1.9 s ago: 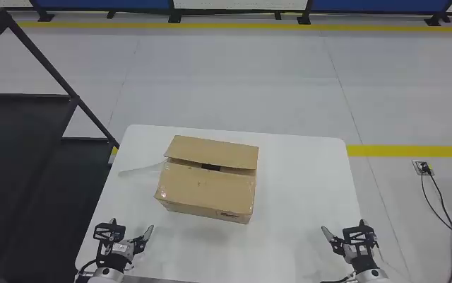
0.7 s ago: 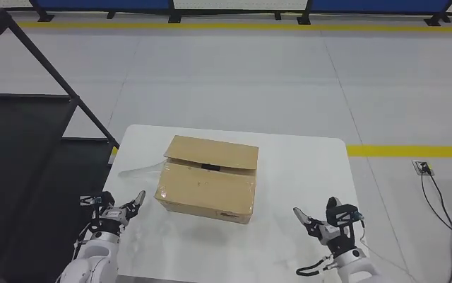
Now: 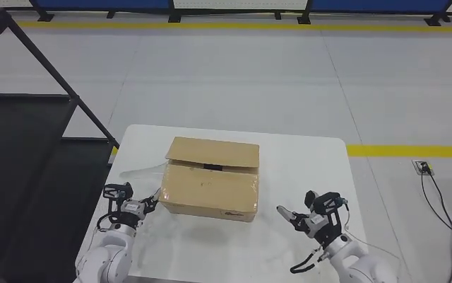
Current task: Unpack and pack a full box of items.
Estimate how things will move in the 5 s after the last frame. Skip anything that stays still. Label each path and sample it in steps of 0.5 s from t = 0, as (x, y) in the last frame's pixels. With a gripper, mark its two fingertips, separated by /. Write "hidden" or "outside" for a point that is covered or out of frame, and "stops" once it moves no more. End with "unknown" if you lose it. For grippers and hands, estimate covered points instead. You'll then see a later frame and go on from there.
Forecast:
robot's left gripper: (125, 185)/(164, 189) (121, 189)/(160, 192) (114, 193)/(152, 192) (115, 192)/(154, 192) (112, 187)/(151, 192) (128, 195)/(162, 218) (136, 198)/(169, 224) stops
robot's right gripper: (276, 209)/(309, 193) (257, 193)/(277, 180) (253, 179)/(263, 174) (258, 197)/(255, 183) (257, 236)/(252, 206) (242, 253)/(245, 220) (241, 220)/(245, 200) (241, 220)/(245, 200) (232, 206)/(235, 191) (232, 181)/(239, 181) (246, 165)/(251, 177)

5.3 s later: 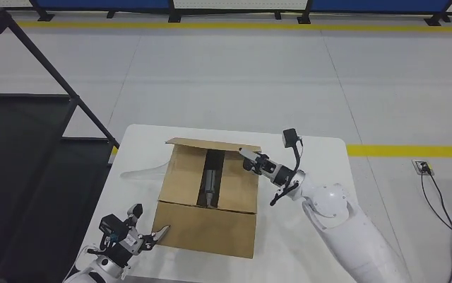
robot's left gripper: (136, 203)/(170, 228) (134, 206)/(167, 230) (135, 204)/(168, 229) (132, 207)/(164, 231) (136, 208)/(168, 234) (103, 204)/(138, 216) (124, 184)/(159, 194) (133, 186)/(168, 200) (125, 192)/(161, 204) (117, 198)/(156, 217) (127, 189)/(170, 211)
robot's right gripper: (241, 149)/(246, 159) (235, 127)/(245, 137) (233, 117)/(245, 130) (232, 111)/(249, 128) (230, 118)/(249, 137) (215, 111)/(228, 128) (200, 133)/(215, 148) (194, 151)/(215, 167) (185, 160)/(204, 177) (182, 146)/(193, 168) (170, 142)/(180, 165)

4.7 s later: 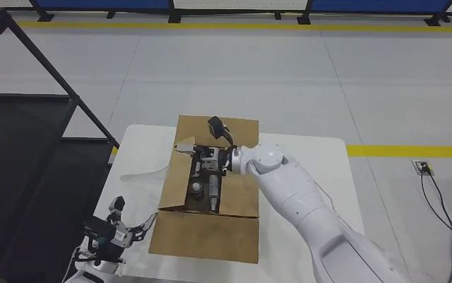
robot's left gripper: (116, 196)/(158, 215) (131, 188)/(174, 210) (113, 184)/(158, 197) (98, 193)/(140, 199) (97, 195)/(138, 199) (53, 187)/(106, 190) (114, 169)/(168, 201) (158, 162)/(203, 196) (188, 168)/(220, 187) (215, 184)/(241, 192) (225, 179)/(248, 188)
robot's right gripper: (177, 145)/(188, 168) (167, 142)/(176, 164) (165, 147)/(175, 167) (186, 134)/(190, 152) (199, 132)/(199, 149) (203, 134)/(203, 147) (247, 136)/(237, 141) (270, 138)/(257, 141) (296, 139)/(274, 142) (328, 140)/(301, 143) (333, 136)/(303, 139)

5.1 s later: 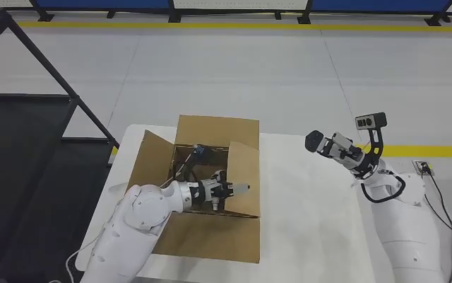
robot's left gripper: (227, 177)/(250, 188) (248, 174)/(275, 194) (271, 181)/(301, 201) (275, 190)/(308, 209) (269, 171)/(298, 194) (153, 149)/(165, 171) (78, 181)/(73, 191) (79, 183)/(75, 193) (77, 185)/(68, 191) (89, 192)/(83, 202) (91, 190)/(85, 199)
robot's right gripper: (337, 135)/(306, 137) (368, 138)/(328, 132) (386, 153)/(343, 141) (396, 159)/(352, 144) (394, 143)/(350, 129) (275, 129)/(280, 122) (200, 175)/(228, 160) (196, 179)/(224, 162) (188, 200)/(214, 168) (184, 203)/(206, 176) (190, 194)/(199, 184)

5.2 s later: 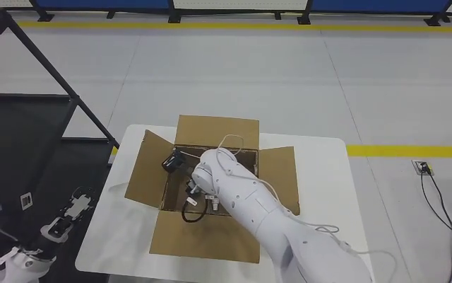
dark blue spray can: (196, 189) hidden hidden (227, 178) (269, 186) (310, 194) (327, 198) hidden (328, 198) stops
robot's left gripper: (92, 190)/(86, 199) (102, 188)/(98, 198) (104, 186)/(100, 196) (111, 184)/(109, 194) (117, 185)/(118, 196) (114, 186)/(115, 195) (119, 186)/(121, 195) (116, 185)/(118, 194) (95, 186)/(90, 192) (84, 188)/(74, 195) (84, 191)/(74, 199)
robot's right gripper: (188, 189)/(196, 181) (180, 180)/(188, 172) (181, 162)/(191, 155) (222, 168)/(234, 163) (324, 176)/(340, 179) (325, 186)/(337, 191) (319, 189)/(339, 197) (308, 167)/(351, 181) (209, 161)/(253, 141) (190, 187)/(225, 170) (197, 192)/(231, 181)

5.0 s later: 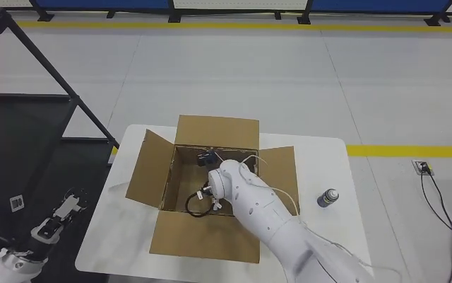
white spray bottle: (215, 192) (215, 192) (217, 189) (220, 184) (223, 179) (273, 191) (307, 206) (311, 215) (310, 217) stops
robot's left gripper: (84, 191)/(74, 199) (79, 192)/(69, 199) (80, 190)/(70, 197) (86, 188)/(77, 196) (95, 183)/(88, 193) (100, 182)/(94, 193) (105, 183)/(101, 193) (103, 182)/(99, 192) (102, 182)/(98, 191) (100, 179)/(96, 188) (96, 182)/(95, 185)
robot's right gripper: (197, 192)/(231, 181) (206, 193)/(223, 187) (208, 194)/(217, 191) (193, 178)/(200, 175) (193, 163)/(202, 160) (272, 183)/(283, 183) (305, 213)/(314, 215) (306, 217)/(314, 218) (301, 216)/(321, 219) (300, 206)/(320, 208) (286, 184)/(313, 181)

